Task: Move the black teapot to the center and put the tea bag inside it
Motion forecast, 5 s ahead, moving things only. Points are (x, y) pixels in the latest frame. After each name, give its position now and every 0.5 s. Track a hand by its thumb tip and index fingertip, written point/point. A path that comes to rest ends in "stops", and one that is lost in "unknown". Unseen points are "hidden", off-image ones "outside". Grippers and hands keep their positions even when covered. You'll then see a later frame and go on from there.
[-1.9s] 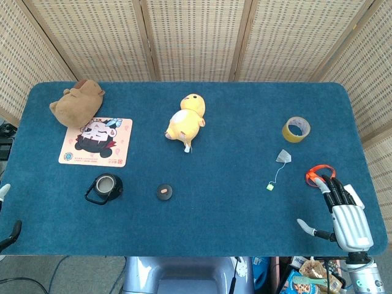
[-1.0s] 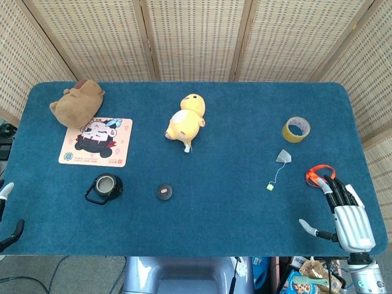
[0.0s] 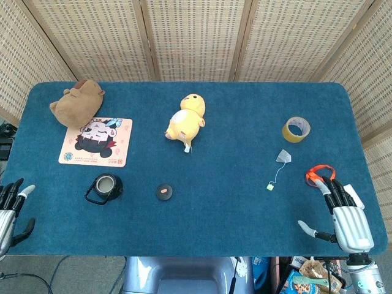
black teapot: (106, 187) (106, 187) (106, 187) (106, 187) (106, 187) (106, 187) (106, 187) (106, 187) (106, 187) (107, 187) (113, 196)
left robot hand: (33, 219)/(34, 186) (53, 211)/(59, 185) (68, 207)/(76, 189) (77, 208)/(83, 193) (85, 209)/(89, 196) (91, 209)/(95, 196) (97, 207)/(101, 195) (99, 208)/(100, 199) (98, 205)/(100, 199) (99, 200)/(101, 192) (103, 194)/(105, 187)
right robot hand: (299, 222)/(316, 180) (300, 221)/(317, 180) (301, 221)/(319, 180) (303, 221)/(321, 180) (305, 221)/(323, 181) (308, 221)/(326, 181) (309, 221)/(328, 180) (308, 221)/(327, 181) (306, 220)/(324, 179) (299, 221)/(314, 179) (296, 223)/(310, 181)

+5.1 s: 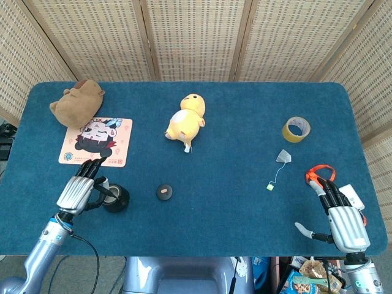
black teapot: (115, 198) (127, 188) (154, 184) (176, 179) (190, 182) (194, 187) (197, 190) (195, 192) (205, 190) stops
left robot hand: (104, 193)/(107, 187) (119, 189)/(124, 178) (145, 181)/(151, 172) (171, 175)/(177, 166) (186, 174)/(192, 168) (191, 178)/(197, 173) (195, 181)/(204, 172) (198, 183)/(212, 167) (206, 183)/(221, 164) (205, 189)/(225, 162) (200, 187)/(220, 157)

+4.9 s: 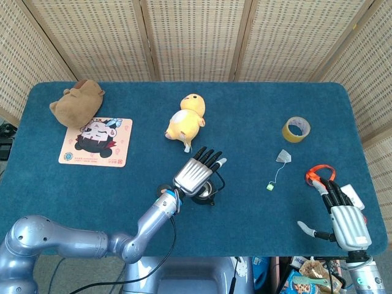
left robot hand: (205, 189)/(225, 160) (183, 181)/(200, 147) (132, 182)/(144, 143) (88, 194)/(92, 155) (60, 211)/(56, 172) (50, 217)/(44, 178) (44, 220)/(34, 180) (40, 217)/(31, 177) (37, 214)/(27, 174) (37, 212)/(27, 172) (34, 209)/(24, 169)
right robot hand: (298, 222)/(314, 181) (296, 219)/(310, 178) (294, 216)/(308, 175) (293, 214)/(306, 173) (291, 210)/(302, 169) (283, 202)/(291, 162) (277, 194)/(284, 156) (275, 188)/(279, 152) (275, 185)/(275, 152) (274, 188)/(272, 159) (273, 191)/(271, 165)

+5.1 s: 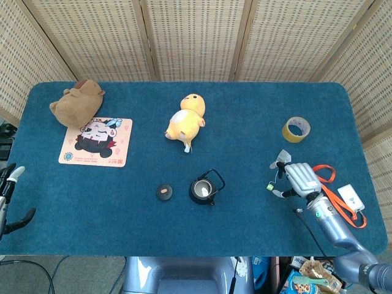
left robot hand: (34, 209)/(24, 168) (30, 206)/(18, 165) (29, 206)/(17, 165) (27, 208)/(15, 166) (26, 208)/(14, 167) stops
right robot hand: (273, 191)/(271, 167) (275, 192)/(274, 176) (275, 191)/(275, 181) (270, 190)/(272, 182) stops

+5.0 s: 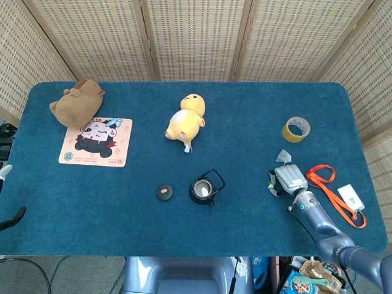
white tea bag with string and tag: (282, 160) (282, 160) (282, 160) (282, 159) (282, 157) (267, 166) (239, 174) (226, 178) (224, 180) (217, 187) (209, 189)
right robot hand: (270, 189)/(273, 184) (271, 188)/(273, 184) (272, 187)/(274, 185) (271, 182)/(274, 181) (268, 177)/(271, 177) (261, 172)/(264, 172) (251, 167)/(254, 166) (238, 165)/(241, 164) (223, 171)/(226, 170) (214, 178)/(217, 177) (211, 185)/(214, 184)

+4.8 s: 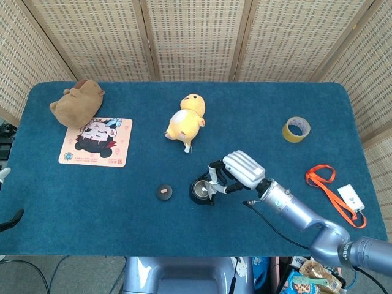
right robot hand: (211, 184)/(214, 183) (212, 188)/(215, 186) (217, 195)/(221, 194) (222, 203)/(225, 201) (222, 198)/(220, 194) (220, 194)/(214, 187) (218, 192)/(209, 186) (214, 194)/(205, 188) (212, 194)/(204, 186) (216, 190)/(206, 183) (233, 179)/(221, 170)

